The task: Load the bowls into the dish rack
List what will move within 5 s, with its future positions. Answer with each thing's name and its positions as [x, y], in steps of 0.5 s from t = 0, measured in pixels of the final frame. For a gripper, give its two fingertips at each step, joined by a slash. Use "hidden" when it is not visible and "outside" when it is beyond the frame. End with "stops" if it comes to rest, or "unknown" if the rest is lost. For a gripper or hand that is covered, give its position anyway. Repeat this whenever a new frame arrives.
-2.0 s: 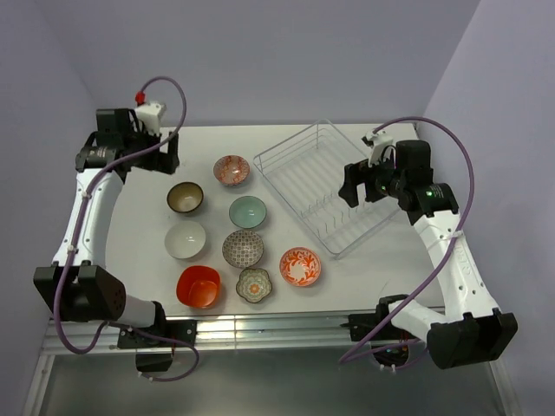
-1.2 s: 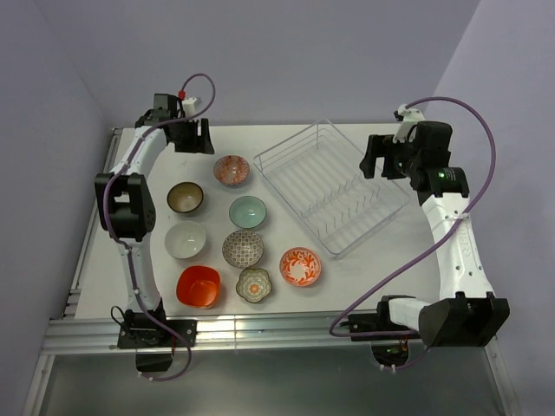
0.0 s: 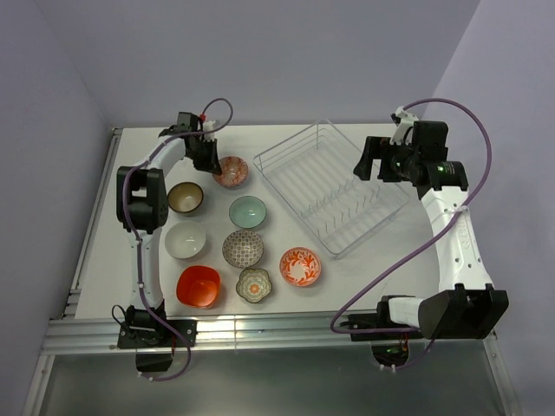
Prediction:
blue zigzag bowl with red patterned interior: [231, 172] [231, 148] [252, 129] [282, 151] [289, 153] [289, 153] [292, 154] [298, 158] [324, 182] [338, 209] [340, 225]
robot's left gripper: [221, 173]/[221, 173] [209, 138]/[209, 138] [254, 132]/[254, 132] [285, 153]/[285, 153] [288, 154]/[288, 154] [289, 154]/[289, 154] [290, 154]/[290, 154] [288, 160]/[291, 159] [267, 156]/[279, 155] [246, 151]/[263, 153] [237, 151]/[256, 154]
robot's right gripper: [356, 170]/[384, 171] [354, 152]/[381, 155] [319, 139]/[340, 141] [296, 144]/[314, 150] [293, 154]/[307, 163] [292, 153]/[305, 162] [291, 153]/[303, 161] [299, 154]/[311, 160] [322, 182]/[339, 180] [337, 214]/[355, 207] [334, 231]/[353, 223]

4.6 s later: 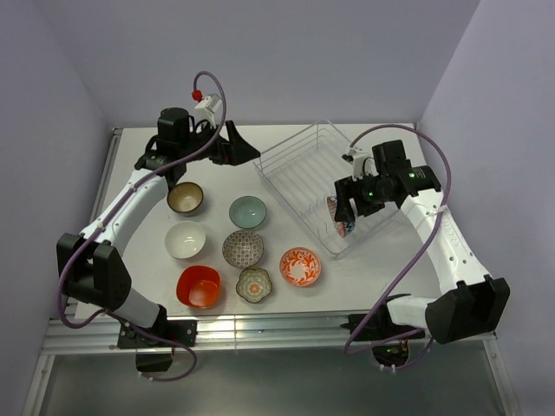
blue zigzag bowl with red patterned interior: [341, 217] [339, 229] [336, 231] stops
orange and white floral bowl: [300, 267] [300, 267] [300, 267] [300, 267] [300, 267] [300, 267] [300, 267] [300, 267] [300, 267] [295, 269] [295, 208]
robot's left gripper: [242, 151]/[260, 153] [236, 153]/[255, 155] [233, 156]/[252, 157] [227, 157]/[248, 158] [223, 164]/[244, 166] [221, 187]/[237, 198] [224, 205]/[235, 219] [280, 231]/[286, 249] [288, 246]/[295, 259] [294, 257]/[295, 257] [293, 194]/[294, 195]
robot's right gripper: [336, 219]/[355, 211] [334, 232]/[352, 223] [330, 234]/[349, 227] [328, 236]/[348, 231] [325, 237]/[351, 231] [322, 209]/[348, 201] [328, 192]/[353, 184] [341, 186]/[366, 182] [356, 191]/[382, 190] [359, 188]/[386, 187] [351, 175]/[375, 177]

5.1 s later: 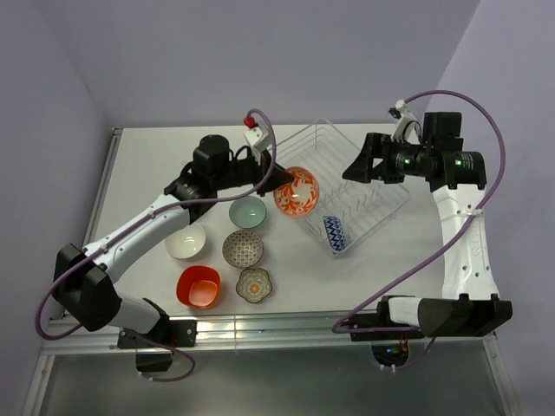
orange and white floral bowl: [296, 192] [296, 168] [299, 160] [299, 160] [299, 160] [314, 163] [338, 186] [359, 212] [355, 214] [350, 218] [349, 221]
robot's left gripper: [293, 177]/[293, 177] [291, 151]/[291, 151] [295, 149]/[295, 150] [296, 150]/[296, 151] [296, 152]/[296, 152] [293, 151]/[299, 156] [276, 148]/[288, 156] [268, 153]/[282, 159] stops
robot's right gripper: [343, 174]/[366, 175] [314, 158]/[331, 158] [307, 156]/[321, 159] [305, 161]/[315, 166] [305, 162]/[314, 166] [314, 162]/[324, 167] [349, 186]/[367, 182] [356, 215]/[374, 207] [351, 216]/[369, 205] [347, 220]/[363, 209] [344, 225]/[360, 215]

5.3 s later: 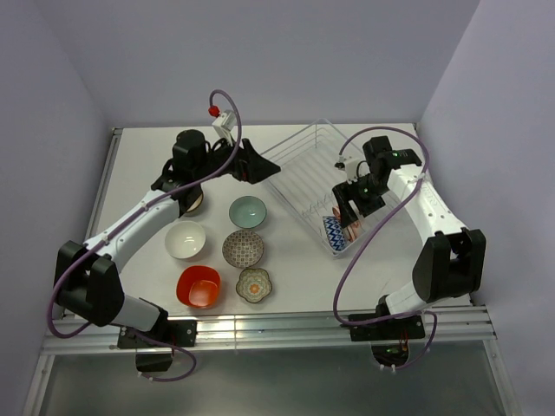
brown lattice-patterned bowl: [243, 249] [243, 249] [243, 249] [243, 249] [242, 249] [239, 246] [250, 208] [272, 171] [286, 166] [292, 167] [298, 165]
robot's left gripper: [264, 161]/[280, 167] [259, 167]/[275, 175] [242, 186]/[258, 202] [220, 222]/[234, 236] [220, 231]/[232, 241] [230, 240]/[233, 243] [246, 189]/[246, 189] [268, 163]/[268, 163] [282, 163]/[282, 164] [288, 164]/[289, 164] [288, 164]/[291, 165]
robot's right gripper: [343, 226]/[360, 217] [340, 228]/[360, 216] [338, 214]/[358, 200] [331, 195]/[352, 183] [330, 194]/[352, 183] [331, 192]/[352, 182] [322, 180]/[343, 172] [308, 160]/[323, 162] [299, 163]/[312, 171] [298, 167]/[308, 173] [302, 164]/[311, 170]

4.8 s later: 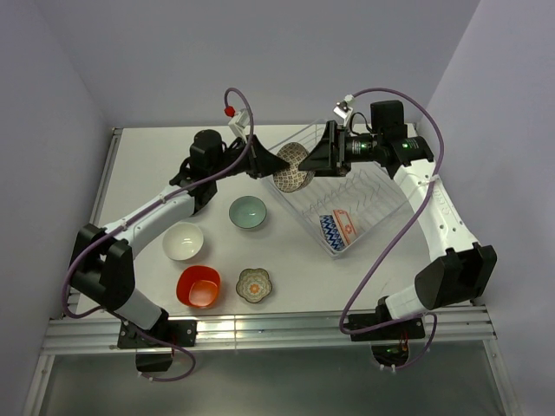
brown lattice-patterned bowl: [293, 167] [304, 162] [300, 166] [300, 166] [299, 166] [299, 166] [299, 166] [302, 165] [309, 159] [348, 176] [374, 201]
robot's left gripper: [288, 164]/[289, 164] [286, 166]/[293, 168] [294, 165]/[295, 165] [296, 165]/[297, 165] [296, 165]/[296, 165] [296, 165]/[296, 165] [295, 165]/[296, 165] [296, 165]/[297, 165] [291, 165]/[299, 164] [269, 155]/[283, 159] [264, 158]/[279, 163]
robot's right gripper: [299, 167]/[308, 173] [311, 161]/[321, 167] [306, 166]/[315, 171] [306, 165]/[315, 172] [306, 162]/[314, 172] [306, 163]/[315, 171] [306, 162]/[316, 171] [306, 164]/[316, 171] [312, 160]/[321, 167] [350, 177]/[367, 173] [369, 205]/[389, 197]

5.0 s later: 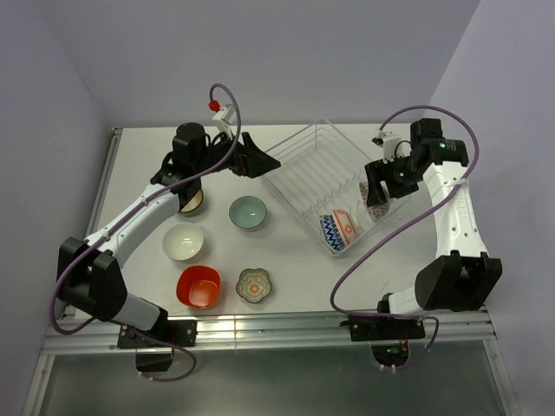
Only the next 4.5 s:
brown lattice-patterned bowl: [375, 201] [369, 203] [362, 206] [359, 211] [358, 215] stops
pale green bowl: [248, 212] [248, 212] [248, 212] [248, 212] [248, 212] [248, 212] [248, 212] [248, 213] [251, 213] [269, 166]
robot's left gripper: [264, 158]/[280, 163] [263, 159]/[279, 164] [263, 160]/[279, 164] [262, 159]/[279, 163] [258, 157]/[276, 160] [241, 161]/[260, 164] [226, 188]/[243, 195] [234, 205]/[242, 209] [242, 215]/[242, 215] [263, 159]/[263, 160]
robot's right gripper: [369, 204]/[389, 196] [364, 207]/[383, 197] [357, 210]/[374, 200] [354, 214]/[371, 204] [349, 215]/[371, 205] [348, 198]/[371, 189] [353, 147]/[379, 138] [351, 133]/[377, 125] [342, 158]/[366, 156] [326, 159]/[345, 158]

